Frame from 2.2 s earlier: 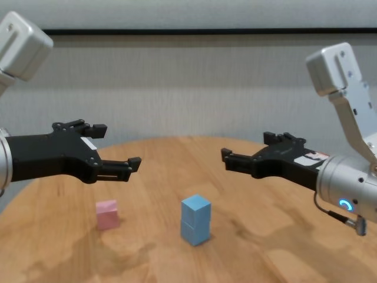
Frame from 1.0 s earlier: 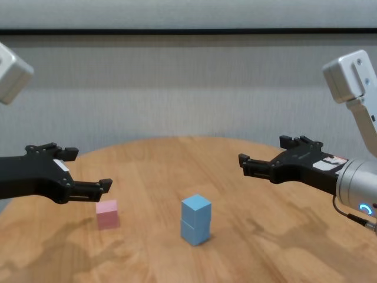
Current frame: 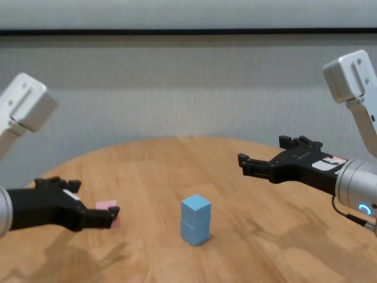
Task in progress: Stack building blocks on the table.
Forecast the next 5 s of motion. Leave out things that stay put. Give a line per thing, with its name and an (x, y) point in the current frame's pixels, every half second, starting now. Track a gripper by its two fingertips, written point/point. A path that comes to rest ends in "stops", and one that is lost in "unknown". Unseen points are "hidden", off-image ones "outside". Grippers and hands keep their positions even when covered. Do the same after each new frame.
pink cube block: (107, 215) (107, 215) (107, 215) (107, 215) (107, 215) (107, 215) (107, 215) (107, 214) (104, 212) (110, 199) (133, 174)
left gripper: (115, 212)/(76, 186) (128, 216)/(91, 190) (121, 215)/(85, 190) (121, 220)/(86, 196) (124, 224)/(89, 201) (126, 222)/(92, 200) (128, 221)/(94, 200) (127, 220)/(96, 202) (122, 216)/(97, 202) (127, 204)/(104, 190) (151, 182)/(128, 165)

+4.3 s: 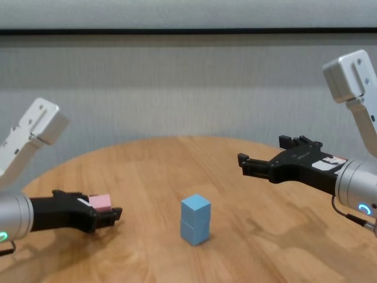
pink cube block: (101, 209) (123, 184) (146, 159) (169, 156) (177, 157) (182, 159) (188, 167) (194, 173) (197, 183) stops
left gripper: (118, 213)/(94, 200) (141, 191)/(118, 175) (165, 169)/(142, 149) (188, 168)/(168, 147) (195, 170)/(178, 147) (199, 173)/(185, 149) (204, 180)/(191, 156) (211, 186)/(197, 162) (214, 196)/(200, 172) stops

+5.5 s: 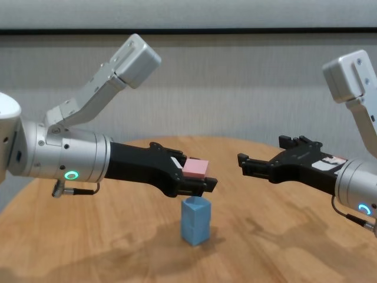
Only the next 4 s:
pink cube block: (194, 173) (195, 175) (197, 181) (197, 184) (195, 186) (196, 190) stops
left gripper: (212, 185)/(197, 163) (213, 187)/(198, 166) (214, 192)/(199, 172) (214, 194)/(199, 175) (212, 196)/(197, 177) (213, 198)/(196, 176) (213, 181)/(189, 155) (200, 156)/(172, 128) (184, 130)/(153, 100)

